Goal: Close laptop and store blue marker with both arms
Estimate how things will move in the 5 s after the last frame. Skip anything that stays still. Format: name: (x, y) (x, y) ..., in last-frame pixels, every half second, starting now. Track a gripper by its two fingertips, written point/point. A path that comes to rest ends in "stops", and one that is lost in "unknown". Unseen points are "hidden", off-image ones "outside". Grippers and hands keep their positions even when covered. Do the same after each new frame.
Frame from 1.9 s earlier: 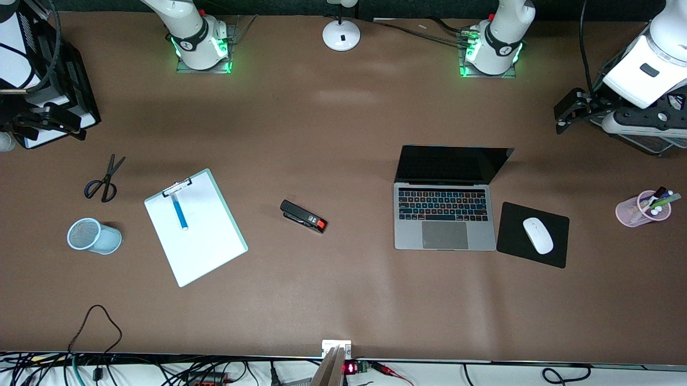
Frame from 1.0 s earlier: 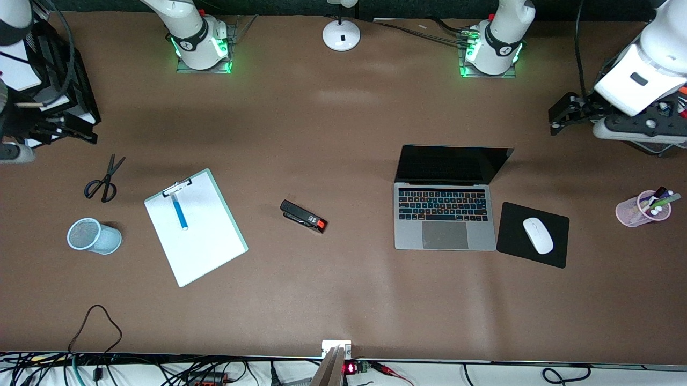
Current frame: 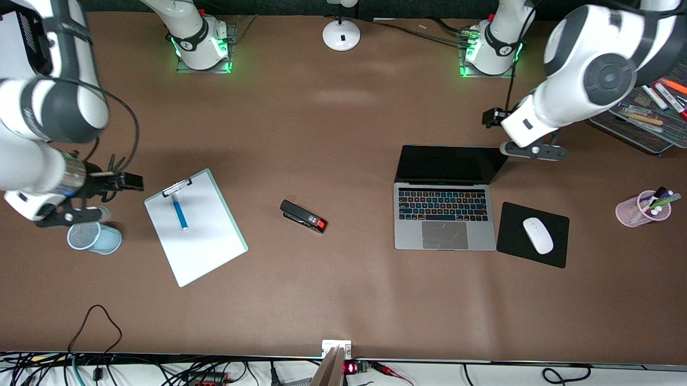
silver laptop: (448, 197) (448, 197) (448, 198) (447, 202) (446, 213) stops
robot's left gripper: (489, 125)/(524, 129) (468, 119)/(501, 121) (460, 134)/(491, 135) (454, 153)/(485, 155) (448, 181)/(478, 182) (443, 202)/(471, 202) (439, 211)/(465, 210) (434, 216)/(460, 215) (438, 222)/(464, 222) (449, 219)/(477, 219) (462, 211)/(493, 211)
robot's right gripper: (103, 191)/(139, 187) (142, 214)/(175, 206) (153, 219)/(183, 209) (162, 226)/(190, 215) (169, 227)/(191, 216) (169, 226)/(188, 216) (171, 226)/(188, 218) (170, 231)/(186, 223) (177, 230)/(192, 222) stops

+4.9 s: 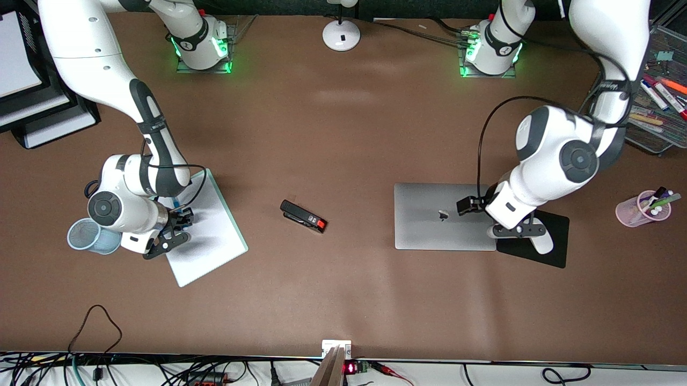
blue marker: (178, 211) (178, 211) (178, 211) (178, 211) (177, 212) (169, 214) (123, 218) (98, 223) (87, 227) (82, 232) (82, 232)
robot's left gripper: (461, 212)/(491, 212) (471, 199)/(505, 199) (483, 179)/(519, 179) (486, 174)/(522, 174) (487, 174)/(523, 173) (491, 168)/(529, 169) (517, 152)/(559, 151) (559, 133)/(605, 132) (566, 127)/(613, 126) stops
robot's right gripper: (179, 228)/(189, 223) (177, 232)/(187, 227) (178, 231)/(188, 227) (180, 230)/(187, 227) (181, 230)/(186, 227) (174, 235)/(179, 233) (147, 228)/(152, 224) (120, 231)/(125, 226) (101, 236)/(105, 230) (90, 241)/(93, 235) (93, 231)/(95, 224)

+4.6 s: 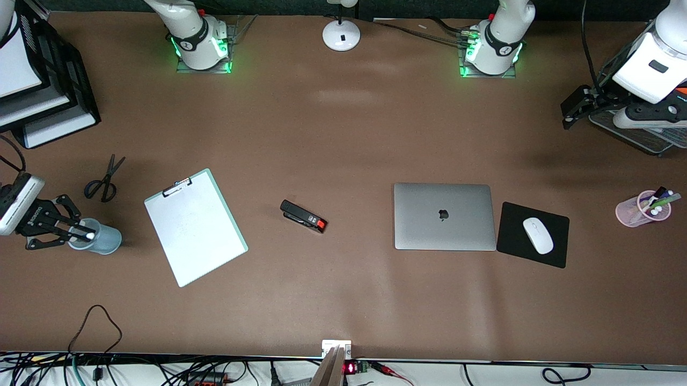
robot's right gripper: (91, 240)/(94, 233) (92, 229)/(95, 223) (92, 229)/(94, 223) (92, 231)/(95, 225) (89, 232)/(92, 226) (94, 236)/(97, 231) (97, 235)/(100, 229) (87, 239)/(99, 212) (61, 236)/(74, 200) (84, 236)/(96, 200) (115, 226)/(132, 193)

